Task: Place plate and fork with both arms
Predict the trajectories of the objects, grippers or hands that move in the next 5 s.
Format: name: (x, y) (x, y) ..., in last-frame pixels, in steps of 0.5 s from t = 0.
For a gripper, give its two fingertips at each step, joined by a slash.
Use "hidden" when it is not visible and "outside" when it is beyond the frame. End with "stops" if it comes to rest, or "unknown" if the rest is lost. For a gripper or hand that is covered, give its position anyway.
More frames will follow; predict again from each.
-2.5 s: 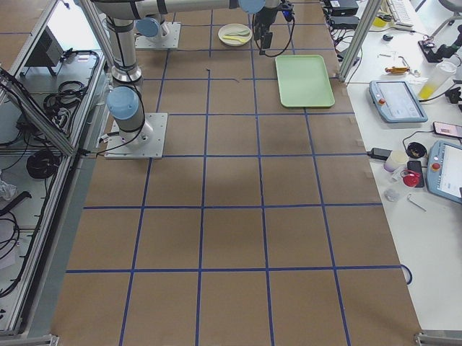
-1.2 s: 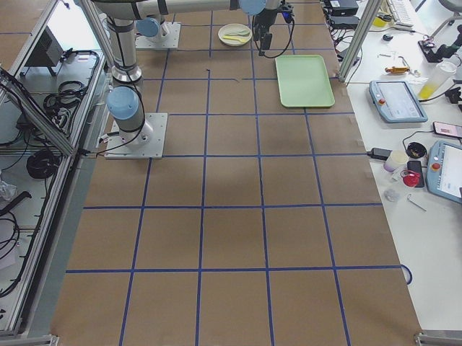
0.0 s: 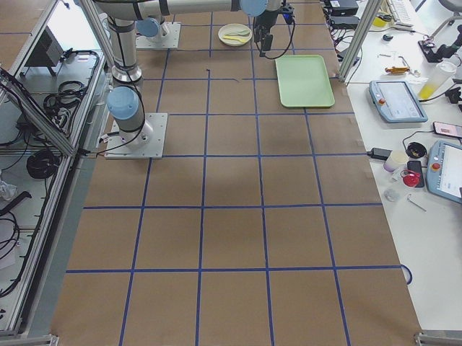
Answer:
robot's left gripper: outside outside outside outside outside outside/(245, 4) (237, 6)/(238, 12) (232, 15)/(233, 21) (232, 20)/(233, 25) (231, 24)/(232, 26) (232, 25)/(232, 25)
robot's right gripper: (256, 43)/(261, 57) (255, 44)/(260, 58) (255, 44)/(260, 58) (253, 47)/(258, 61) (252, 48)/(256, 62) (252, 48)/(256, 62) (251, 49)/(256, 63) stops

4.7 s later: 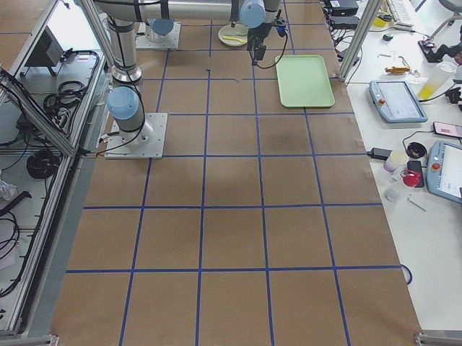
cream round plate: (235, 35) (237, 34) (239, 33) (242, 30) (249, 23) (263, 34) (277, 44) (288, 55) (297, 64) (301, 71) (302, 75)
yellow plastic fork: (235, 38) (238, 37) (240, 37) (243, 34) (250, 28) (263, 39) (277, 50) (287, 60) (297, 70) (301, 77) (302, 81)
pale green spoon: (236, 33) (238, 32) (241, 32) (243, 31) hidden hidden (282, 47) (288, 54) (297, 63) (301, 69) (302, 73)
robot's left gripper: (231, 25)/(232, 26) (233, 24)/(233, 25) (238, 22)/(238, 22) (240, 17)/(240, 17) (245, 13)/(245, 13) (256, 24)/(257, 24) (269, 36)/(269, 36) (281, 44)/(281, 44) (288, 53)/(289, 53) (289, 61)/(290, 61) (291, 65)/(291, 65)

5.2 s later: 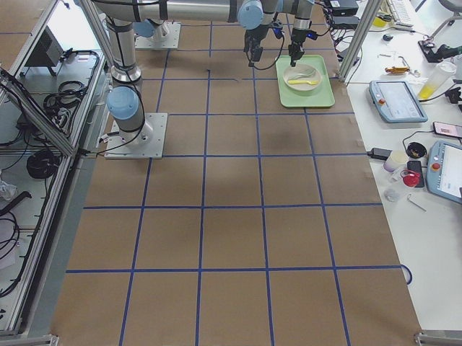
robot's left gripper: (291, 65)/(292, 65) (288, 57)/(293, 61) (276, 31)/(282, 39) (265, 4)/(267, 14) outside/(248, 5) outside/(243, 5) outside/(241, 5) outside/(239, 6) outside/(238, 7) stops
robot's right gripper: (245, 53)/(250, 66) (248, 51)/(253, 65) (255, 51)/(260, 64) (264, 55)/(268, 68) (274, 58)/(278, 71) (284, 66)/(288, 78) (293, 68)/(295, 77) (299, 69)/(300, 76) (300, 73)/(301, 81) (300, 76)/(301, 84) (299, 79)/(300, 86)

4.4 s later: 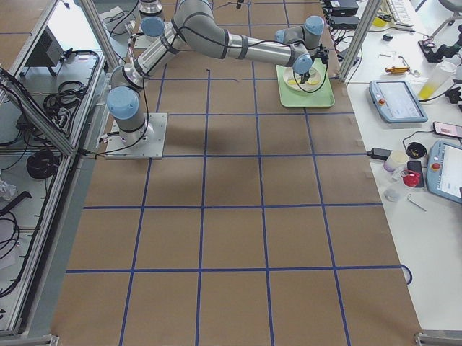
yellow plastic fork: (302, 82) (302, 82) (302, 82) (302, 82) (303, 81) (304, 80) (305, 84) (305, 93) (305, 97) stops
robot's right gripper: (300, 75)/(301, 83) (299, 78)/(300, 86) (298, 80)/(299, 87) (298, 82)/(298, 85) (298, 77)/(298, 80) (299, 74)/(300, 76) (299, 91)/(300, 94) (300, 95)/(300, 98) (298, 93)/(300, 100) (296, 84)/(299, 98) (282, 72)/(287, 85)

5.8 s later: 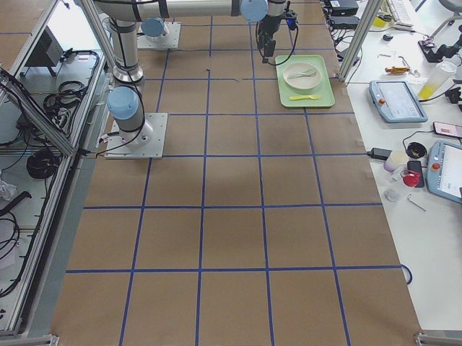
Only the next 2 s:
robot's right gripper: (261, 51)/(265, 64) (251, 42)/(254, 55) (247, 42)/(251, 56) (248, 44)/(252, 57) (251, 44)/(255, 57)

